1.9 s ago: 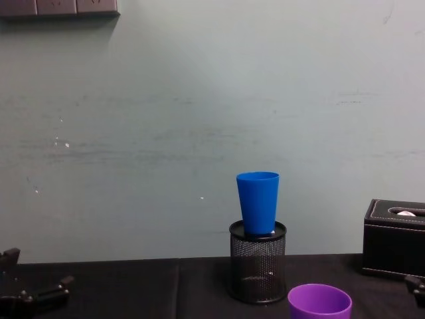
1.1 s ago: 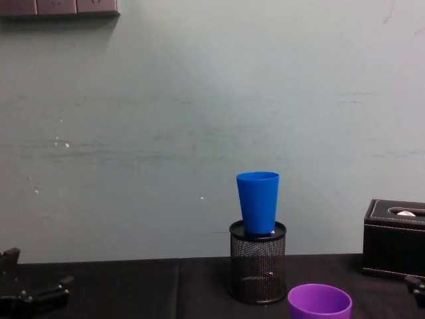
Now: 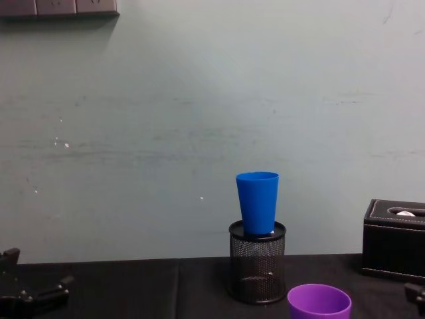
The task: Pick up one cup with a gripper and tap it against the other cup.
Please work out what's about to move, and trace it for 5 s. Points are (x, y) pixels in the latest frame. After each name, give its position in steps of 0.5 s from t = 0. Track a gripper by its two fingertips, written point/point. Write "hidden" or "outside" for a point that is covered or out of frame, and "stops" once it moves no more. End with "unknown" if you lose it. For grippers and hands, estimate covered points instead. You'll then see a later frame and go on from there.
robot's right gripper: (409, 293)/outside (389, 311)/outside outside/(413, 294) outside/(391, 296) outside/(371, 302) outside/(352, 300) outside/(340, 296) outside/(333, 294) outside/(330, 296) outside/(328, 296) outside/(324, 298)

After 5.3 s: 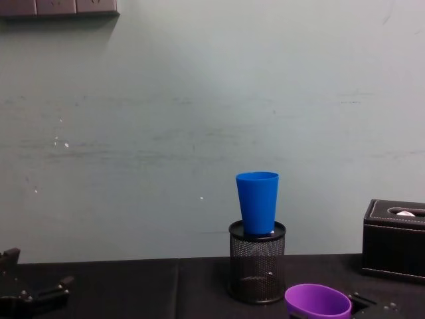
purple plastic cup: (318, 314) (326, 301) (337, 284) (348, 272) (348, 271) (346, 271) (342, 270) (328, 261) (314, 242) (308, 220) (302, 208)
robot's right gripper: outside/(324, 299) (299, 305)/(331, 286) (312, 273)/(346, 256) (321, 258)/(356, 239) (321, 258)/(356, 241) (321, 258)/(356, 241) (321, 258)/(356, 241) (301, 250)/(335, 233) (291, 231)/(324, 217) (285, 205)/(318, 193) (278, 188)/(311, 177)

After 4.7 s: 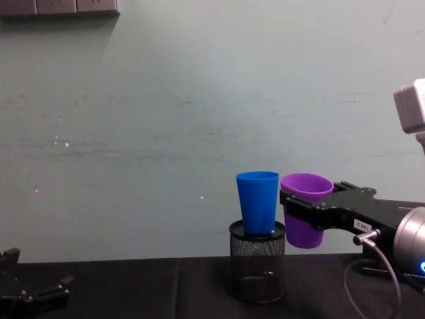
purple plastic cup: (305, 210) (299, 207) (293, 203) (289, 201) (286, 200) (284, 199) (284, 199) (288, 203) (292, 207) stops
robot's right gripper: (283, 195)/(316, 184) (275, 188)/(308, 178) (271, 187)/(303, 176) (267, 187)/(299, 177) (264, 187)/(295, 176) (262, 184)/(293, 174) (264, 186)/(295, 176) (267, 189)/(298, 179) (272, 193)/(303, 183) stops

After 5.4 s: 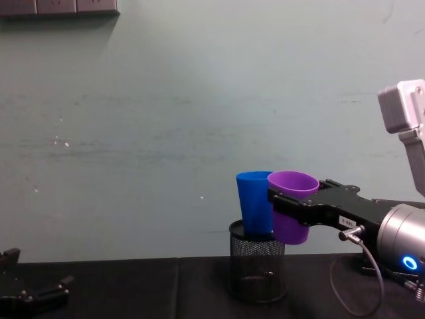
purple plastic cup: (292, 207) (292, 207) (292, 207) (292, 207) (292, 207) (294, 212) (296, 219) (298, 226) (303, 242) (308, 266) (312, 284)
robot's right gripper: (271, 193)/(303, 183) (271, 193)/(303, 183) (271, 193)/(303, 183) (271, 193)/(303, 183) (271, 193)/(303, 183) (276, 191)/(307, 182) (281, 194)/(313, 185) (278, 208)/(310, 198) (282, 220)/(313, 210) (284, 250)/(315, 236) (288, 270)/(319, 256)

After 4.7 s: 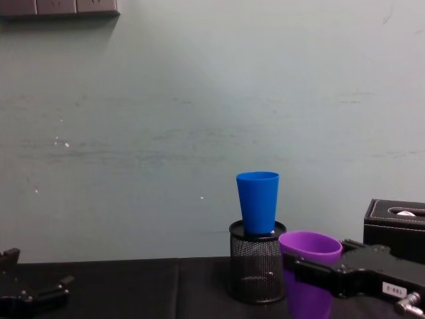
purple plastic cup: (310, 275) (314, 290) (315, 300) (313, 307) (311, 310) stops
robot's right gripper: (286, 259)/(317, 245) (290, 277)/(321, 263) (291, 291)/(322, 275) (289, 303)/(320, 286) (287, 308)/(317, 290) stops

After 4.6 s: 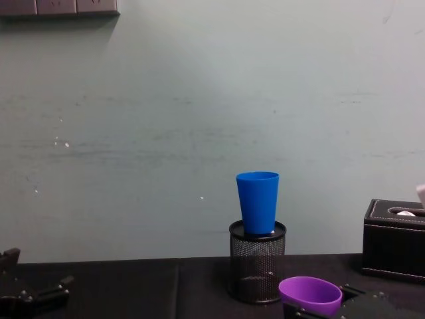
robot's right gripper: (286, 309)/(317, 290) (286, 309)/(317, 290) (286, 309)/(317, 290) (286, 309)/(317, 290) (286, 309)/(317, 290) (286, 309)/(317, 290) (286, 309)/(317, 290) (286, 309)/(317, 290) (282, 313)/(323, 288) (281, 309)/(322, 283) (287, 288)/(329, 263)

